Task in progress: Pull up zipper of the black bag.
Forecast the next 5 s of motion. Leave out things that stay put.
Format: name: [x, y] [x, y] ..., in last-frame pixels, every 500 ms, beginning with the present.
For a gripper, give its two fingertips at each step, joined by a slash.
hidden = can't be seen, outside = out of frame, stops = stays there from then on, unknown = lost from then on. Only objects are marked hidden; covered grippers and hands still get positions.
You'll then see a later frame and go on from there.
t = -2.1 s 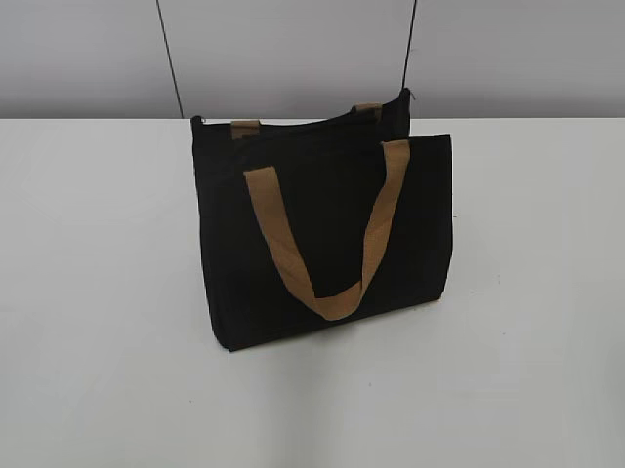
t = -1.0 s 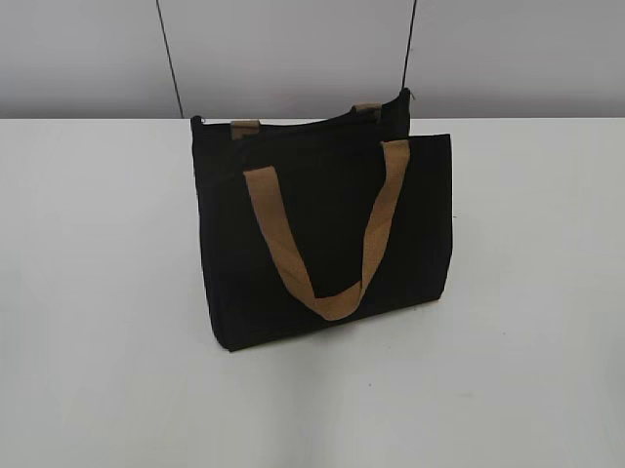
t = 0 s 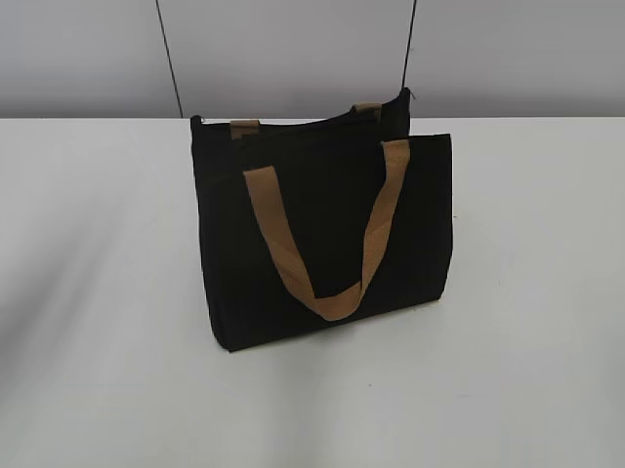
metal zipper pull with ring: hidden hidden hidden hidden hidden hidden hidden hidden [190, 175] [186, 117] [218, 138]
robot's left gripper: outside [93, 132]/[117, 139] [155, 214]/[176, 222] [185, 249]/[205, 261] [205, 252]/[229, 269] [204, 239]/[230, 254] [220, 229]/[237, 239] [227, 243]/[228, 243] [205, 204]/[205, 204] [175, 135]/[175, 135] [164, 111]/[164, 111]

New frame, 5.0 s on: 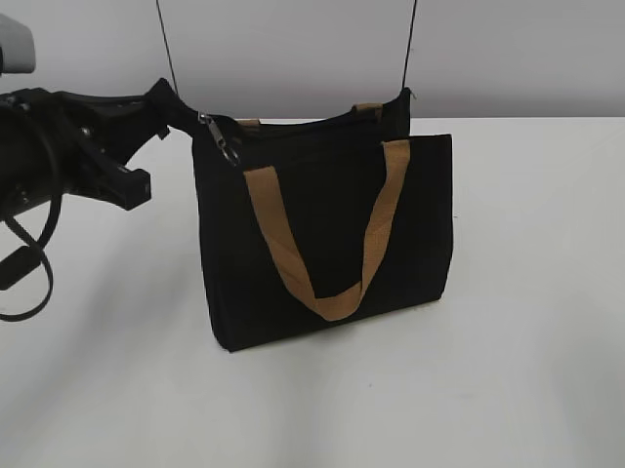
metal zipper pull with ring: [221, 139] [221, 139] [220, 138] [219, 137] [218, 137] [214, 141] [215, 132] [220, 135] [250, 136] [310, 133] [370, 129]
robot's left gripper: [163, 110]/[163, 110] [164, 109]/[164, 109] [165, 109]/[165, 109] [165, 109]/[165, 109] [165, 109]/[165, 109] [165, 109]/[165, 109] [165, 112]/[165, 112] [129, 149]/[129, 149] [125, 168]/[125, 168] [124, 171]/[124, 171] [120, 183]/[121, 184]
robot's right gripper: outside [569, 252]/[594, 222] [334, 158]/[351, 135] [218, 157]/[235, 138] [223, 156]/[238, 144] [232, 145]/[232, 145] [239, 130]/[239, 130] [255, 128]/[255, 128] [290, 123]/[290, 123] [401, 95]/[401, 95] [423, 104]/[428, 102]

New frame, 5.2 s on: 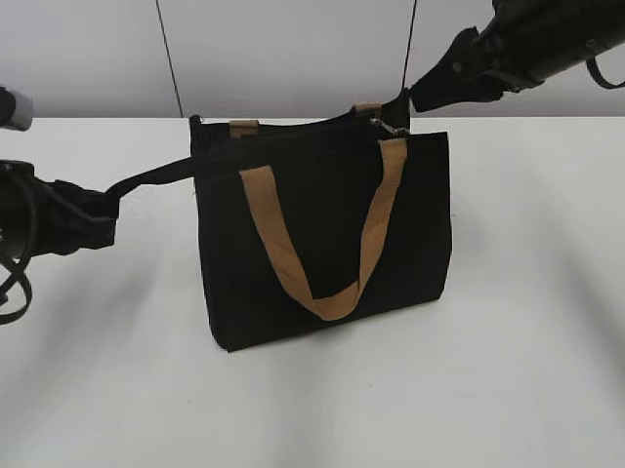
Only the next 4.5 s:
robot's left gripper: [106, 202]/[121, 206] [47, 233]/[91, 236] outside outside stops
robot's right gripper: [417, 99]/[436, 93] [433, 122]/[461, 112] [498, 212]/[531, 190] outside outside stops

